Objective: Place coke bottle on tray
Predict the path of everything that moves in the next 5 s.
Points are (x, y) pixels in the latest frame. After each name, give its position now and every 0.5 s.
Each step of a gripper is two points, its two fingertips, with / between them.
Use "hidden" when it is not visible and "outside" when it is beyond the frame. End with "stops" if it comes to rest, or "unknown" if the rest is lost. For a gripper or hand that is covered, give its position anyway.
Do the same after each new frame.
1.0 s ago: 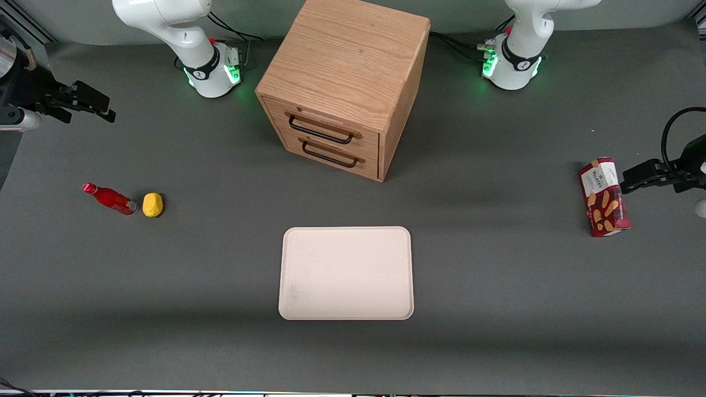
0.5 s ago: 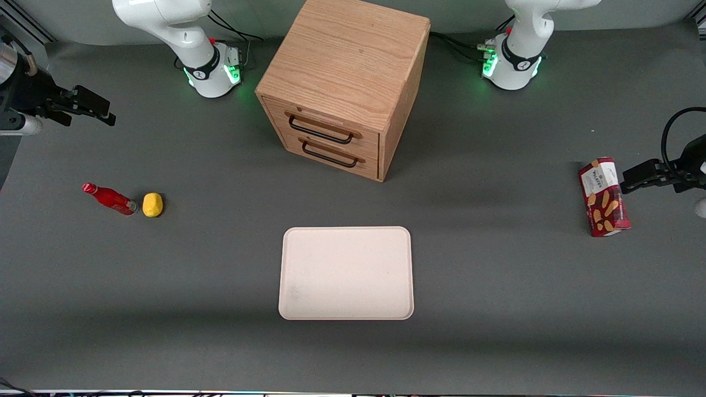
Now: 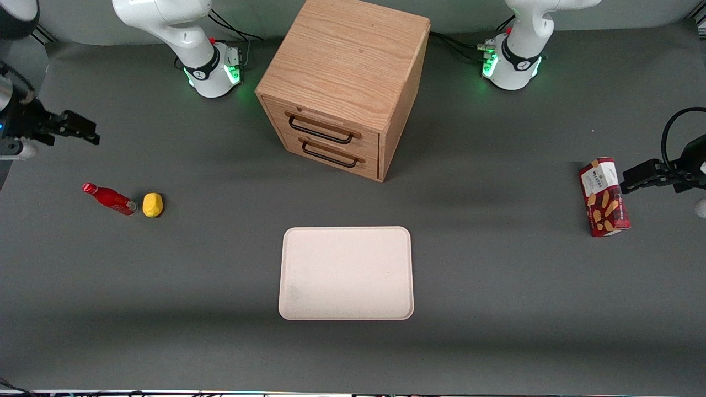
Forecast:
red coke bottle: (113, 200) (113, 200) (113, 200) (113, 200) (113, 200) (113, 200) (107, 204) (94, 210) (119, 199) (180, 209) (242, 245)
gripper: (56, 143)/(97, 142) (45, 170)/(80, 163) (64, 182)/(97, 175) (80, 193)/(110, 185) (84, 194)/(112, 187) (94, 194)/(106, 190) (88, 198)/(100, 194) (70, 205)/(84, 200) (85, 191)/(102, 186) (164, 190)/(181, 187) (224, 234)/(240, 232)

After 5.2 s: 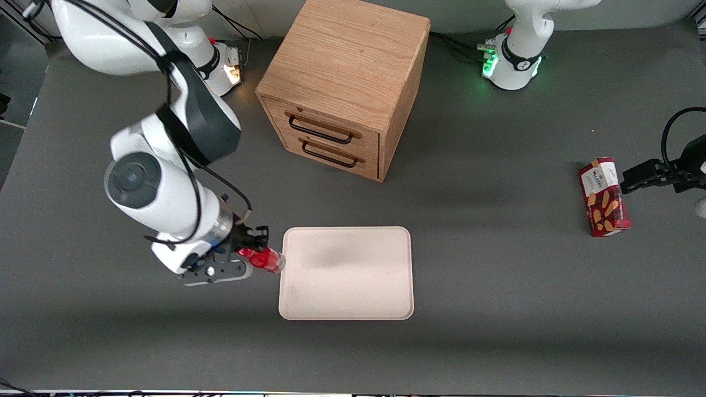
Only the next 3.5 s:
red coke bottle: (266, 259) (291, 284) (299, 290) stops
gripper: (245, 250)/(261, 248) (274, 276)/(288, 274) (284, 284)/(297, 282) (278, 287)/(297, 284) (266, 291)/(300, 286) (234, 263)/(270, 262) (138, 193)/(175, 195) (94, 135)/(131, 136)

